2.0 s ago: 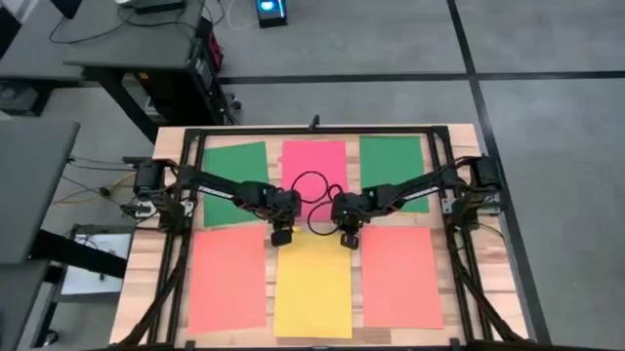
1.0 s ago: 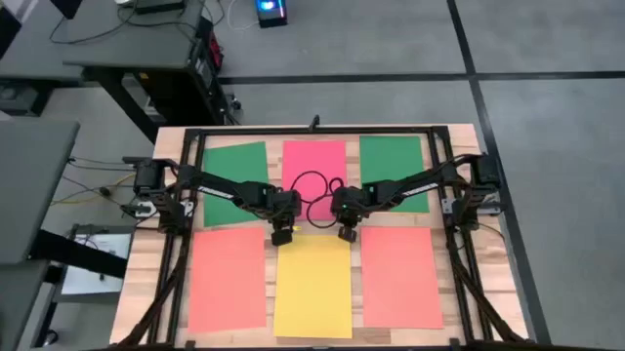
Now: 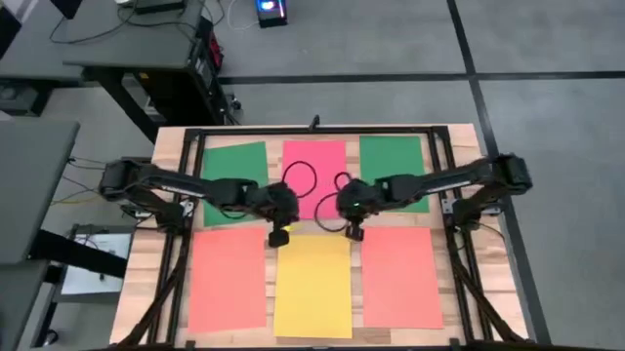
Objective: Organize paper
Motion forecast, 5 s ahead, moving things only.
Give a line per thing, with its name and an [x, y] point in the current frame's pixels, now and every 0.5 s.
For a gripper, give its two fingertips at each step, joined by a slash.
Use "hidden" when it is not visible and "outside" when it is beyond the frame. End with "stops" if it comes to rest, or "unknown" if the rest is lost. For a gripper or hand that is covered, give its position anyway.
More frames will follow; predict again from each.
left gripper: [294, 222]/[295, 216] [303, 243]/[306, 238] [304, 245]/[308, 239] [304, 242]/[308, 236] [305, 244]/[309, 239] [306, 241]/[310, 236] [303, 238]/[307, 233] [313, 231]/[316, 226] [321, 218]/[323, 214] [321, 212]/[322, 208] [321, 213]/[322, 209]
right gripper: [343, 215]/[342, 211] [366, 214]/[365, 208] [370, 212]/[368, 206] stops

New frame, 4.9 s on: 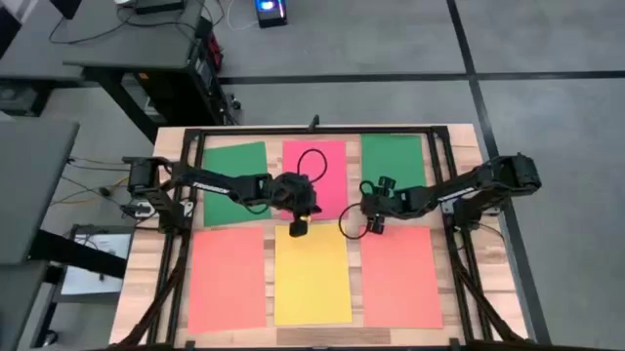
left gripper: [321, 213]/[322, 209] [321, 213]/[322, 209] [321, 213]/[322, 209] [329, 203]/[329, 199] [335, 196]/[334, 191] [335, 199]/[334, 190] stops
right gripper: [369, 210]/[369, 202] [368, 208]/[368, 200] [368, 206]/[368, 198] [368, 205]/[368, 197] [369, 205]/[369, 197] [376, 208]/[375, 200] [385, 215]/[384, 207] [385, 211]/[385, 202] [383, 209]/[383, 200] stops

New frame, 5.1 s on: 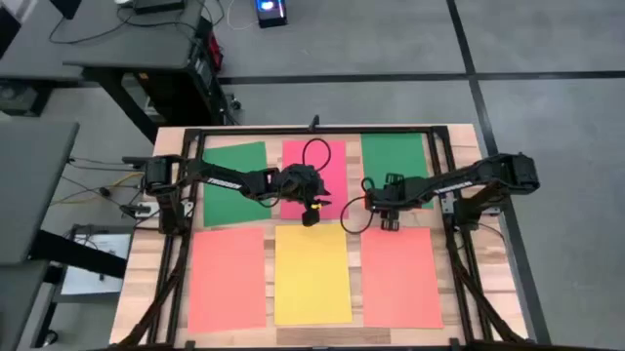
green paper sheet: [395, 171] [396, 170] [396, 168] [396, 167] [397, 164] [398, 161] [399, 157] [399, 156] [398, 154] [392, 150] [385, 146]
right gripper: [382, 203]/[382, 196] [382, 200]/[382, 195] [382, 198]/[382, 194] [382, 196]/[382, 193] [381, 192]/[381, 189] [381, 186]/[381, 184] [382, 180]/[382, 177] [382, 176]/[382, 173] [381, 172]/[381, 169] [377, 163]/[377, 161] [373, 155]/[373, 152]

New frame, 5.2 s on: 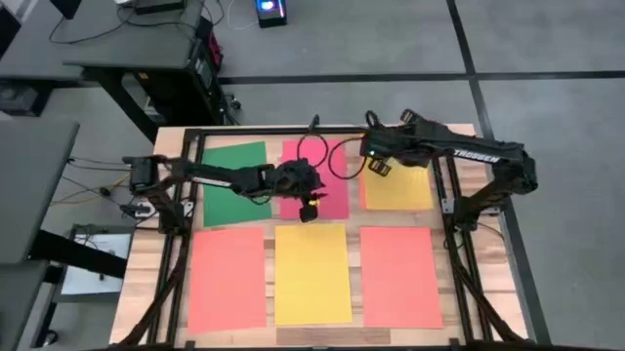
green paper sheet: [383, 144] [349, 153] [331, 187] [328, 189] [326, 186] [322, 182] [304, 180] [285, 184] [278, 173] [284, 184] [285, 186]
left gripper: [328, 194]/[326, 185] [282, 178]/[278, 169] [280, 189]/[279, 175] [291, 188]/[289, 175] [293, 183]/[292, 175] [291, 178]/[290, 175] [282, 175]/[282, 172] [267, 172]/[266, 169] [265, 185]/[265, 181] [277, 201]/[278, 197] [278, 211]/[279, 207]
right gripper: [372, 152]/[372, 149] [345, 146]/[345, 143] [328, 171]/[328, 168] [322, 173]/[322, 170] [317, 173]/[317, 169] [314, 173]/[314, 167] [317, 180]/[317, 162] [319, 178]/[319, 160] [324, 181]/[324, 164] stops

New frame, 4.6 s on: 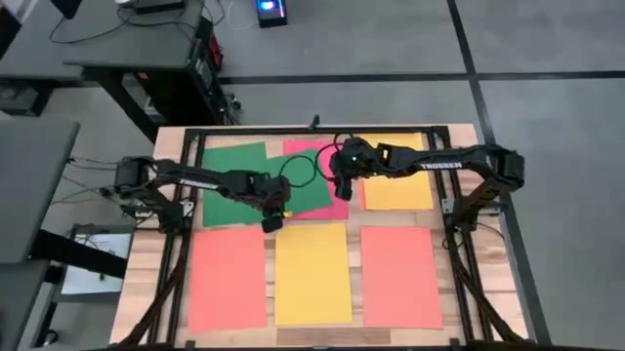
green paper sheet: [285, 186] [285, 186] [285, 186] [285, 183] [284, 176] [284, 168] [286, 162] [279, 165] [262, 178] [253, 182] [252, 181]
left gripper: [279, 204]/[280, 200] [277, 213]/[278, 209] [276, 213]/[277, 209] [274, 210]/[275, 206] [275, 203]/[276, 199] [276, 195]/[276, 191] [276, 188]/[276, 184] [269, 191]/[270, 187] [258, 201]/[260, 197] [262, 204]/[264, 201] [267, 204]/[269, 201]
right gripper: [327, 179]/[328, 164] [327, 179]/[328, 164] [326, 178]/[327, 164] [325, 178]/[327, 164] [324, 178]/[326, 164] [324, 178]/[326, 164] [323, 178]/[326, 164] [323, 178]/[326, 164] [322, 178]/[325, 163] [317, 183]/[319, 167] [303, 188]/[305, 173]

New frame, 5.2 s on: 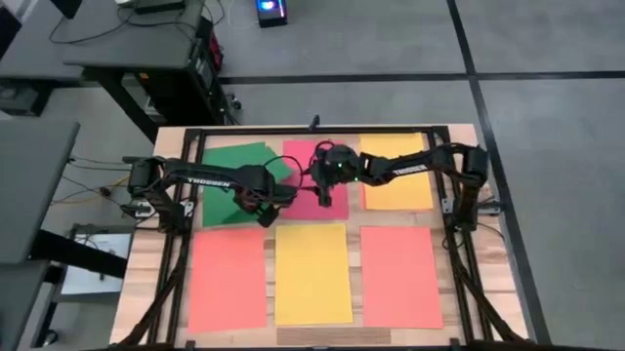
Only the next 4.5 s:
left gripper: [269, 204]/[270, 201] [272, 203]/[274, 200] [273, 204]/[276, 199] [268, 206]/[277, 195] [258, 200]/[267, 189] [252, 181]/[261, 169] [250, 161]/[260, 154] [248, 154]/[259, 150] [246, 151]/[257, 147] [243, 148]/[254, 143]
right gripper: [299, 188]/[301, 173] [290, 189]/[292, 175] [286, 192]/[288, 178] [289, 191]/[291, 178] [299, 185]/[299, 174] [300, 185]/[299, 176] [297, 191]/[297, 184] [295, 194]/[296, 187] stops

